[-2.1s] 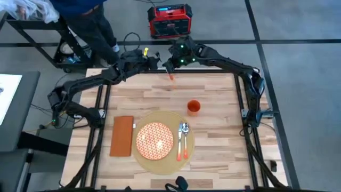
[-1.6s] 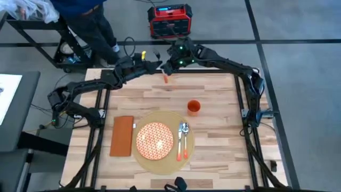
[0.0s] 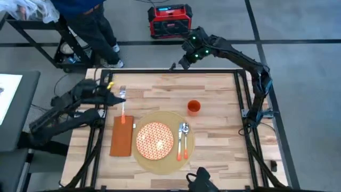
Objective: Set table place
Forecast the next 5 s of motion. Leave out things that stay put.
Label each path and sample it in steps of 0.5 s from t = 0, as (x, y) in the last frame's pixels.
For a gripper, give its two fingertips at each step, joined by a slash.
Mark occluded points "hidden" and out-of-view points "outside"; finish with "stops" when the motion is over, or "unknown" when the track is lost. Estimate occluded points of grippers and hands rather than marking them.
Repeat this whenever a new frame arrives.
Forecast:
fork with orange handle: (123, 105) (120, 114) (121, 124) (126, 131) (125, 136) stops
left gripper: (126, 100)/(126, 101) (124, 109)/(123, 110) (124, 117)/(123, 119) (128, 123)/(126, 124) (128, 129)/(125, 130) (128, 129)/(125, 130) (129, 129)/(125, 130) (130, 126)/(124, 127) (131, 101)/(126, 105) (131, 103)/(129, 106) (131, 103)/(130, 105)
right gripper: (185, 69)/(187, 69) (190, 66)/(192, 66) (190, 66)/(192, 66) (190, 67)/(192, 67) (191, 67)/(192, 67) (191, 67)/(193, 67) (192, 67)/(193, 67) (193, 69)/(194, 69) (197, 85)/(199, 85) (199, 99)/(200, 100) (204, 108)/(204, 109)

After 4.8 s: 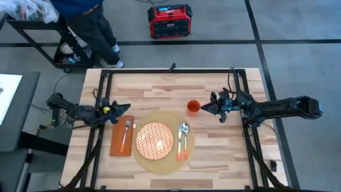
left gripper: (131, 105)/(130, 106) (131, 102)/(129, 103) (131, 103)/(130, 105) (131, 104)/(131, 106) (132, 106)/(131, 107) (132, 108)/(132, 109) (133, 114)/(133, 115) (133, 116)/(133, 117) (133, 118)/(132, 119) stops
right gripper: (201, 107)/(201, 108) (208, 108)/(208, 109) (231, 105)/(231, 107) (226, 106)/(226, 107) (220, 106)/(220, 107) (216, 108)/(216, 109) (214, 112)/(214, 113) stops

